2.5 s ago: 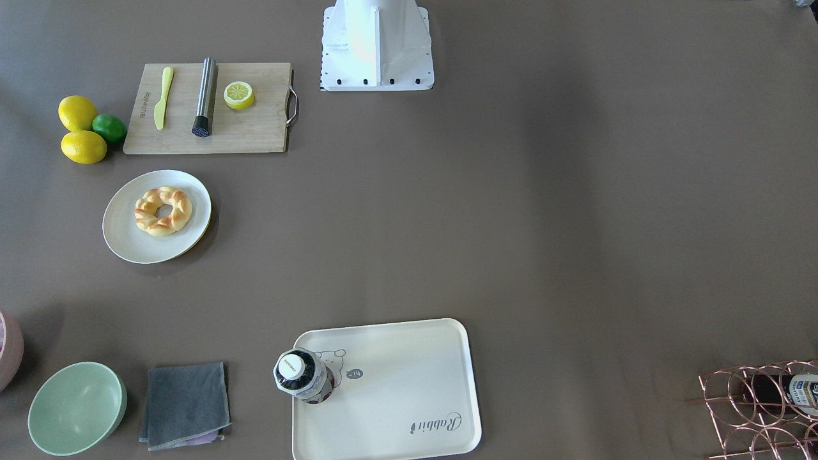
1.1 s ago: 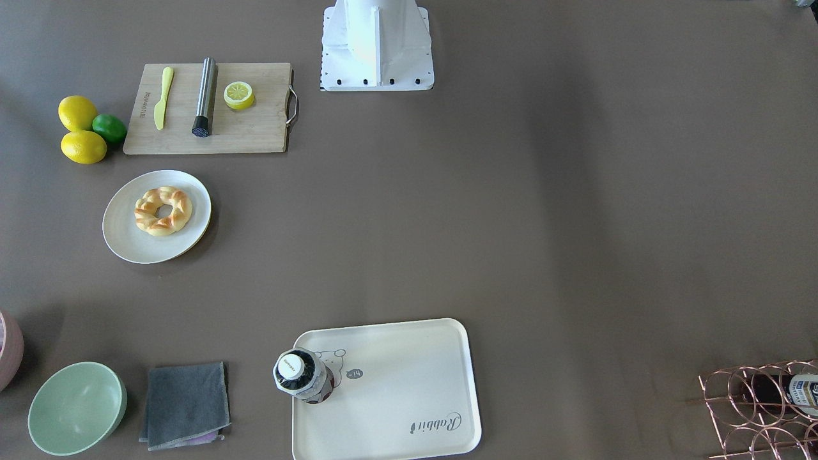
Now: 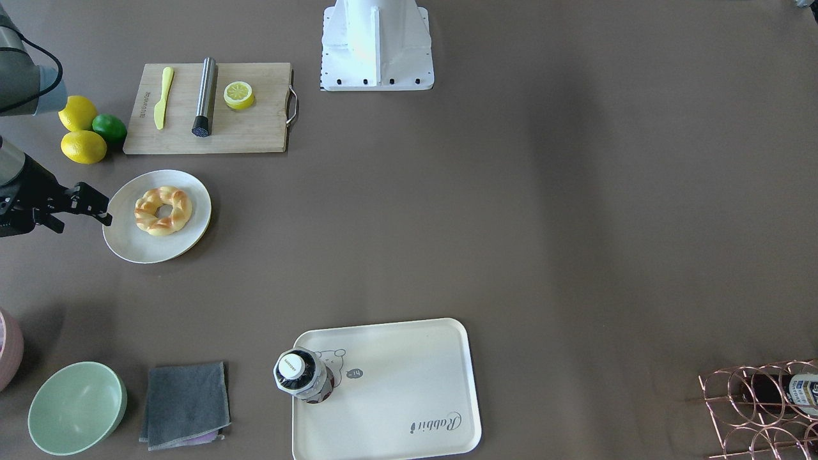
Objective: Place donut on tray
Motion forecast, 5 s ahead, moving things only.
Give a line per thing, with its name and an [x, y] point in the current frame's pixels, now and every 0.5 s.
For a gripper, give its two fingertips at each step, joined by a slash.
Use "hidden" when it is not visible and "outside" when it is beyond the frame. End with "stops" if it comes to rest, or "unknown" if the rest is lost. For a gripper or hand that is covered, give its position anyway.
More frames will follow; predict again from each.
white round plate: [156, 216] [160, 218] [165, 220] [177, 214] [218, 196] [288, 181] [348, 167] [356, 164] [364, 161] [370, 157] [369, 152]
golden twisted donut: [162, 211] [167, 212] [172, 213] [186, 207] [226, 188] [293, 173] [350, 159] [359, 156] [367, 153] [373, 150] [371, 147]
robot's left gripper: outside outside outside outside [780, 190]/[730, 178] [599, 204]/[552, 200] [485, 177]/[439, 178] [463, 166]/[422, 169] [447, 156]/[417, 158] [439, 151]/[416, 153] [425, 149]/[424, 149]
robot's right gripper: [109, 223]/[64, 230] [122, 229]/[93, 232] [114, 229]/[105, 230] [125, 218]/[124, 218] [164, 197]/[163, 197] [241, 177]/[240, 177] [295, 160]/[293, 160] [313, 150]/[311, 150] stops

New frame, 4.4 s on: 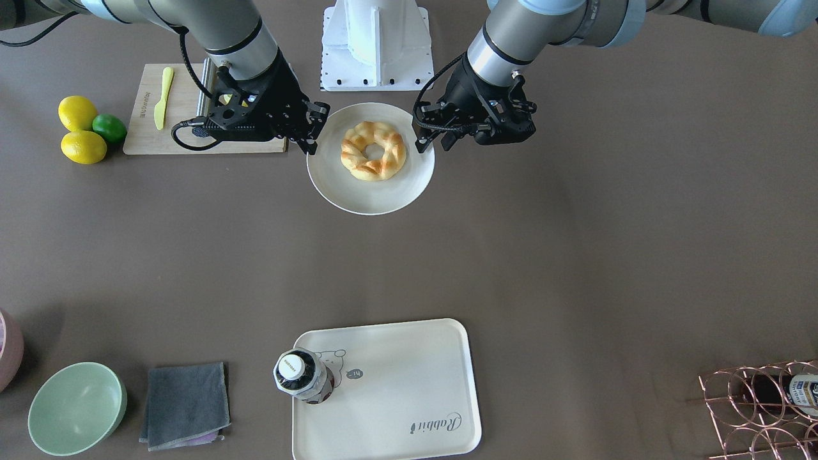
white round plate: [371, 158] [369, 154] [367, 149] [381, 180] [405, 234] [418, 296] [422, 365] [420, 390] [416, 388] stops
golden twisted donut: [373, 151] [372, 148] [370, 145] [383, 176] [405, 229] [418, 288] [420, 355] [417, 378] [412, 376] stops
robot's left gripper: [442, 152]/[415, 154] [426, 150]/[425, 151] [423, 143]/[422, 144] [423, 142]/[422, 142] [452, 191]/[451, 191] [474, 289]/[473, 289] [470, 356]/[469, 356] [466, 365]/[465, 366] [459, 362]/[457, 363] [486, 356]/[452, 363] [607, 290]/[568, 289]
robot's right gripper: [313, 150]/[312, 150] [313, 149]/[312, 149] [315, 147]/[312, 147] [322, 139]/[282, 139] [269, 146]/[221, 144] [166, 165]/[115, 165] [60, 162]/[3, 167] [0, 150]/outside outside outside outside

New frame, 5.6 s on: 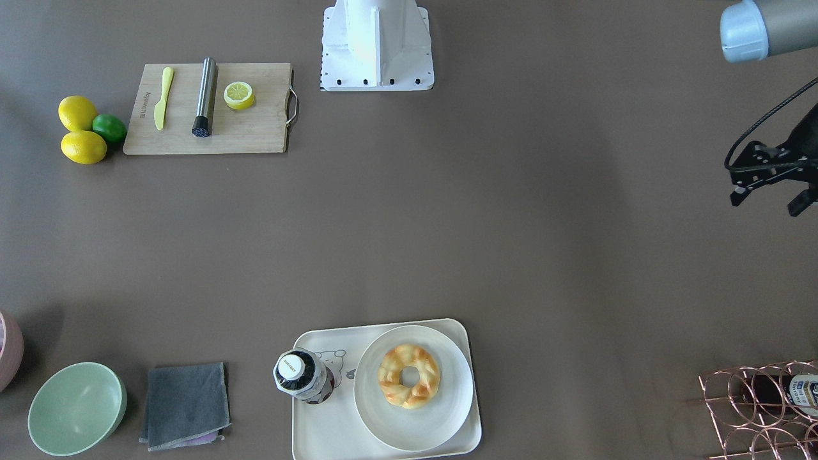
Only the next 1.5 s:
robot's left gripper: [783, 215]/[730, 207] outside outside outside

